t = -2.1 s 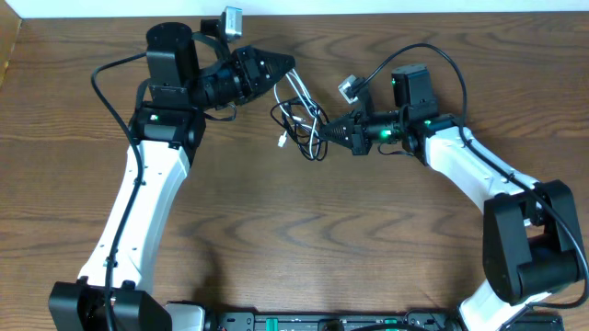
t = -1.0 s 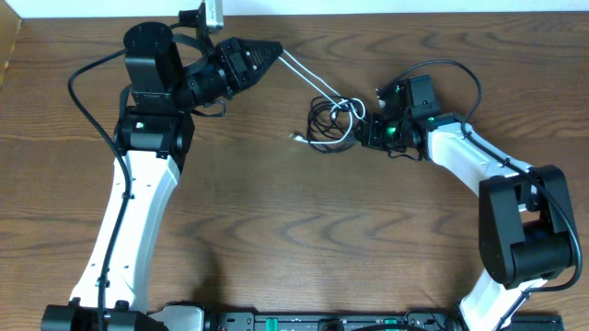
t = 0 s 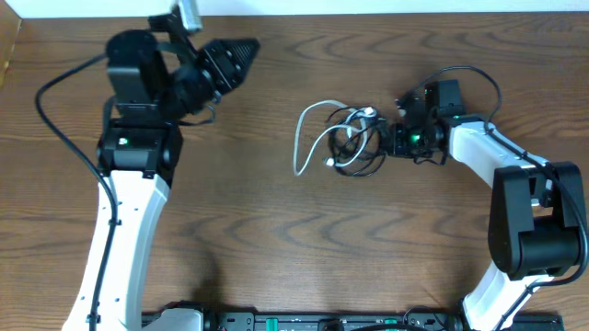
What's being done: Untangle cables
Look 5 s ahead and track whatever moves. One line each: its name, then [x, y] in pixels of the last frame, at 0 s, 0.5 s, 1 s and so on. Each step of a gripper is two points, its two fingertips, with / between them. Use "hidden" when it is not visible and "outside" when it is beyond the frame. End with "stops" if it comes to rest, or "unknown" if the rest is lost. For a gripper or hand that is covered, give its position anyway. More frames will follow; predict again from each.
white cable: [332, 135] [317, 149] [317, 149] [317, 149] [317, 149] [317, 149] [319, 146] [329, 134] [339, 122] [332, 112] [331, 101]
black cable: [357, 142] [339, 152] [339, 152] [339, 152] [339, 152] [339, 151] [341, 147] [337, 135] [333, 123] [327, 141] [323, 144]
robot's left gripper: [255, 45]/[257, 45] [291, 92]/[297, 91] [333, 114]/[357, 115] [338, 114]/[363, 119] [337, 104]/[353, 120] [339, 103]/[351, 123] [347, 113]/[348, 114] [349, 74]/[351, 75] [331, 82]/[332, 82] [338, 77]/[339, 78] [325, 61]/[327, 61]
robot's right gripper: [380, 146]/[381, 146] [394, 124]/[416, 129] [411, 126]/[433, 135] [412, 127]/[434, 136] [412, 127]/[435, 136] [414, 128]/[436, 137] [413, 128]/[436, 137] [405, 121]/[433, 130] [357, 109]/[379, 105] [343, 119]/[361, 111] [346, 125]/[366, 119]

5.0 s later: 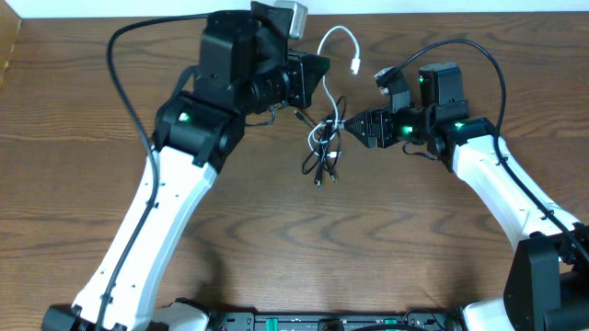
white cable: [331, 101] [333, 97] [322, 93] [308, 94] [296, 96] [296, 99] [308, 94] [321, 84] [322, 84] [323, 113] [324, 150]
black cable: [323, 144] [337, 145] [327, 145] [316, 153] [308, 155] [304, 152] [318, 144] [346, 135] [356, 131] [357, 133] [358, 135]
robot's left gripper: [325, 61]/[327, 61] [323, 42]/[324, 43] [302, 15]/[304, 16] [296, 13]/[298, 14] outside outside outside outside outside [279, 61]/[327, 61] [298, 115]/[341, 114]
robot's right gripper: [346, 125]/[366, 119] [349, 125]/[369, 120] [358, 124]/[382, 122] [342, 119]/[361, 119] [329, 129]/[347, 127] [313, 148]/[329, 138] [319, 153]/[319, 153] [364, 147]/[364, 147] [374, 145]/[375, 145] stops

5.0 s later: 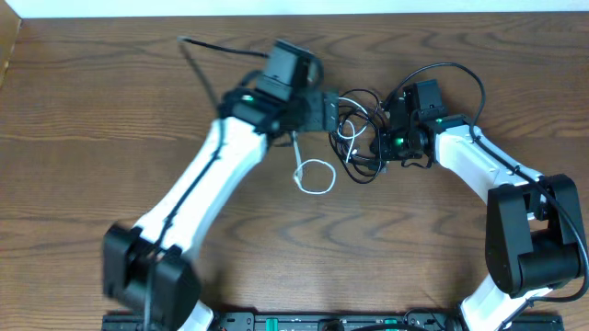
white cable: [324, 150] [331, 150] [332, 149] [332, 149] [332, 150] [332, 150] [332, 146] [335, 127] [335, 139] [322, 153] [321, 154]
black cable: [358, 135] [362, 134] [362, 134] [362, 134] [362, 134] [362, 134] [361, 132] [359, 124] [351, 133] [340, 148] [339, 147]
robot's left gripper: [298, 115]/[341, 114] [321, 132]/[354, 129] [334, 128]/[353, 126] [336, 135]/[352, 134] [343, 129]/[357, 129] [349, 141]/[361, 142] [343, 137]/[345, 137] [325, 70]/[327, 71] [320, 73]/[322, 74] [311, 102]/[329, 103] [321, 126]/[339, 130]
robot's right gripper: [372, 148]/[374, 148] [369, 142]/[369, 142] [368, 142]/[368, 142] [368, 141]/[368, 141] [368, 141]/[368, 141] [368, 141]/[369, 141] [369, 142]/[370, 142] [371, 142]/[372, 142] [371, 143]/[377, 143] [373, 142]/[380, 143] [370, 142]/[385, 145]

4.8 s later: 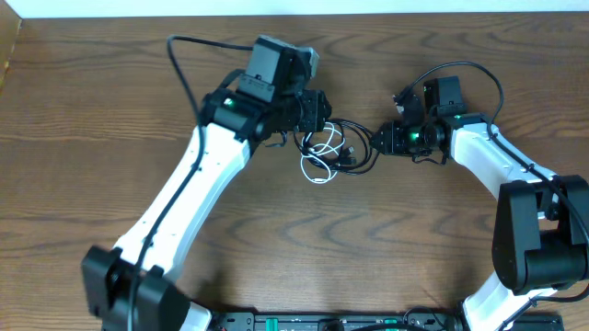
white cable: [321, 154] [321, 154] [321, 154] [321, 154] [321, 154] [319, 154] [324, 154] [329, 154] [337, 151] [353, 140] [363, 115]
black cable: [339, 147] [339, 147] [339, 147] [339, 147] [339, 147] [336, 145] [340, 141] [344, 136] [349, 135] [353, 129] [356, 114]
robot's left gripper: [311, 111]/[331, 112] [335, 143]/[350, 151] [337, 151]/[351, 159] [333, 143]/[348, 154] [321, 143]/[336, 153] [325, 149]/[326, 149] [335, 113]/[337, 114] [342, 112]/[343, 113] [347, 95]/[349, 95] [364, 73]/[366, 73] [367, 42]/[368, 42]
robot's right gripper: [371, 142]/[385, 144] [370, 143]/[386, 145] [370, 143]/[386, 145] [370, 142]/[386, 144] [370, 142]/[386, 144] [369, 142]/[386, 144] [359, 141]/[372, 142] [351, 130]/[368, 131] [346, 129]/[366, 130] [351, 123]/[370, 127] [354, 122]/[373, 125]

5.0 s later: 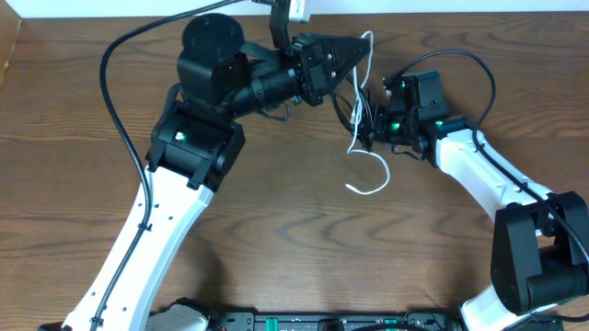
white cable: [363, 115] [365, 103] [279, 66] [271, 78] [276, 60] [253, 61] [239, 61] [224, 92] [245, 156] [249, 169] [248, 169]
black cable: [356, 114] [351, 112] [327, 140] [325, 132] [328, 133] [334, 138] [336, 139] [329, 143] stops
robot's left gripper: [367, 42]/[368, 42] outside outside [274, 19]/[275, 19] outside outside outside outside [199, 112]/[209, 108] [233, 112]/[258, 110] [269, 122]/[286, 133]
robot's right gripper: [354, 122]/[373, 125] [356, 124]/[374, 127] [355, 136]/[372, 141] [351, 122]/[374, 124] [333, 120]/[355, 120] [326, 135]/[348, 137] [326, 139]/[348, 142] stops

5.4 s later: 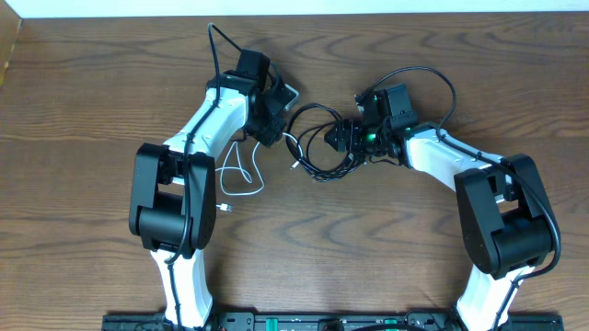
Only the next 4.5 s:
white cable: [248, 169] [248, 169] [249, 170] [252, 167] [263, 147] [273, 137] [272, 153] [276, 153] [296, 137] [316, 121]
black cable: [325, 144] [325, 144] [325, 144] [325, 144] [323, 138] [322, 133] [316, 130] stops
robot's left gripper: [269, 130]/[278, 137] [268, 131]/[279, 139] [269, 130]/[279, 137] [274, 138]/[275, 139] [267, 76]/[268, 77] [258, 60]/[259, 61] [256, 60]/[258, 59] [245, 56]/[246, 55] [252, 58]/[253, 57] [210, 79]/[245, 54]
robot's right gripper: [326, 138]/[349, 142] [326, 138]/[350, 142] [326, 138]/[349, 142] [326, 137]/[349, 142] [325, 137]/[349, 142] [324, 136]/[347, 139] [300, 118]/[314, 105] [260, 135]/[272, 115] [252, 135]/[255, 132] [295, 105]/[295, 105]

